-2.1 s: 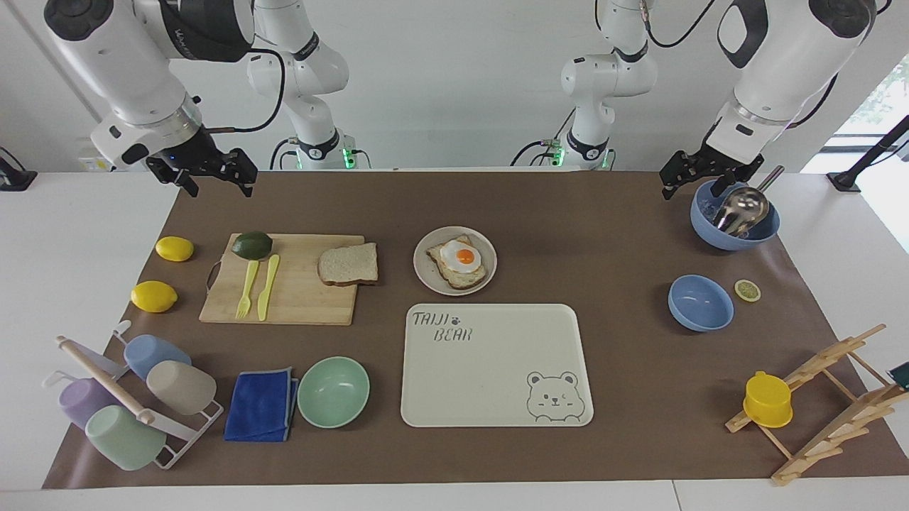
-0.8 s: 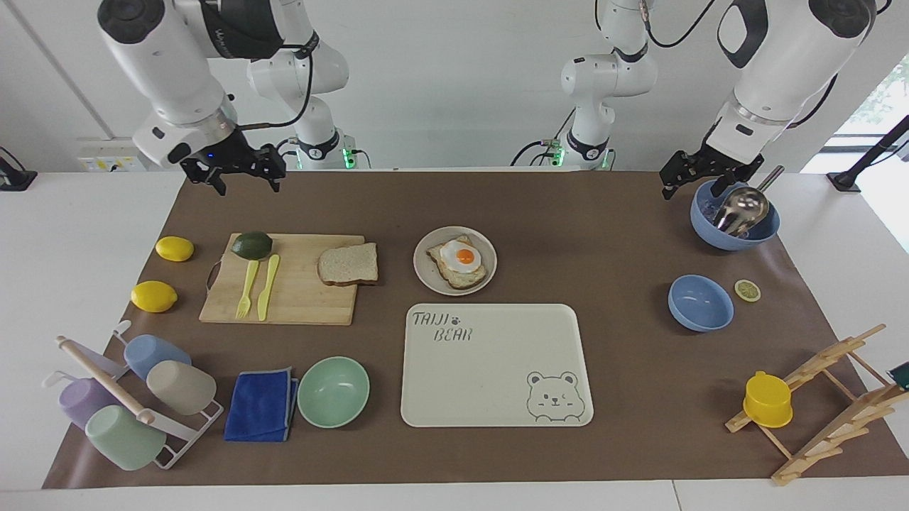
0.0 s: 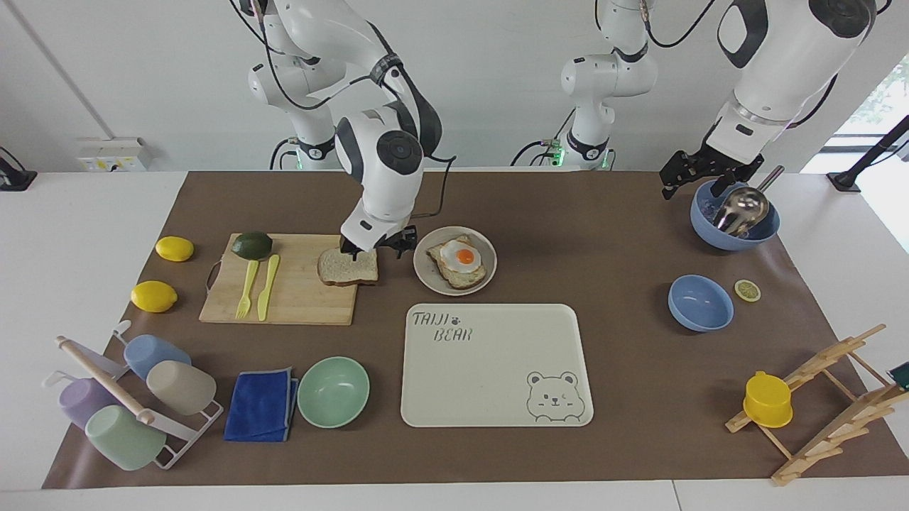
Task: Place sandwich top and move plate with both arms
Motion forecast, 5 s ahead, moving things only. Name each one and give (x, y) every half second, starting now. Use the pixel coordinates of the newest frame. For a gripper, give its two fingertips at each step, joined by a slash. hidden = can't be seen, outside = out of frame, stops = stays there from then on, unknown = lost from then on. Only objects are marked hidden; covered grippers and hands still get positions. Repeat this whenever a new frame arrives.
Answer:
plain bread slice: (348, 264) (348, 264) (348, 264) (348, 264) (353, 263) (379, 259) (433, 250) (455, 260) stops
robot's right gripper: (356, 258)/(396, 256) (353, 264)/(390, 264) (351, 263)/(387, 263) (349, 260)/(382, 259) (368, 253)/(374, 253) (399, 236)/(402, 236) (455, 231)/(458, 231) (470, 239)/(473, 239) (462, 235)/(488, 232) (402, 221)/(445, 223) (316, 188)/(363, 192)

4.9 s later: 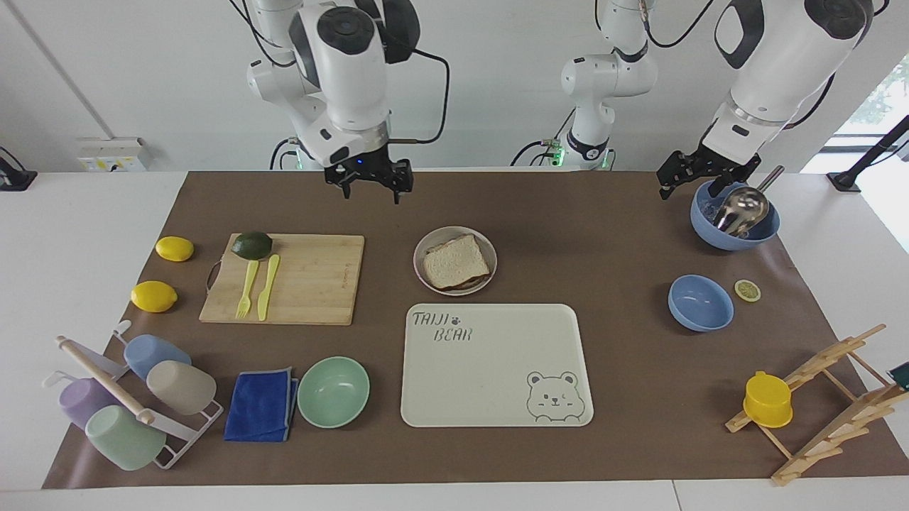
plain bread slice: (456, 263) (456, 263) (456, 263) (456, 263) (456, 263) (456, 263) (456, 263) (457, 261) (489, 264) (525, 289) (517, 356)
round beige plate: (454, 261) (454, 261) (454, 261) (454, 261) (454, 261) (454, 261) (454, 261) (456, 260) (489, 261) (521, 285) (514, 352)
bread slice with fried egg: (457, 261) (457, 261) (457, 261) (457, 261) (457, 261) (457, 261) (457, 261) (459, 261) (489, 261) (522, 285) (514, 351)
robot's left gripper: (667, 195)/(712, 192) (610, 215)/(653, 211) (544, 239)/(582, 235) (505, 257)/(540, 254) (488, 251)/(518, 250) (485, 251)/(507, 250) (487, 252)/(499, 251) (492, 252)/(493, 252) (527, 249)/(528, 249) (570, 292)/(571, 292) (554, 340)/(555, 340)
robot's right gripper: (349, 196)/(394, 201) (258, 184)/(307, 187) (216, 188)/(265, 188) (218, 186)/(268, 185) stops

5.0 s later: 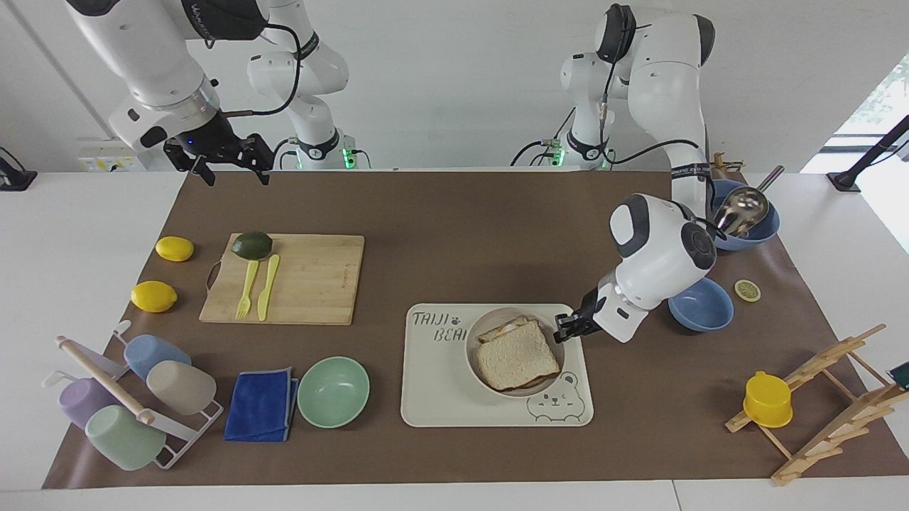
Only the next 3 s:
robot's left gripper: (554, 340)/(555, 340) (549, 340)/(551, 340) (545, 342)/(561, 342) (590, 340)/(624, 338) (683, 259)/(725, 255) (685, 181)/(729, 178) (670, 180)/(713, 177)

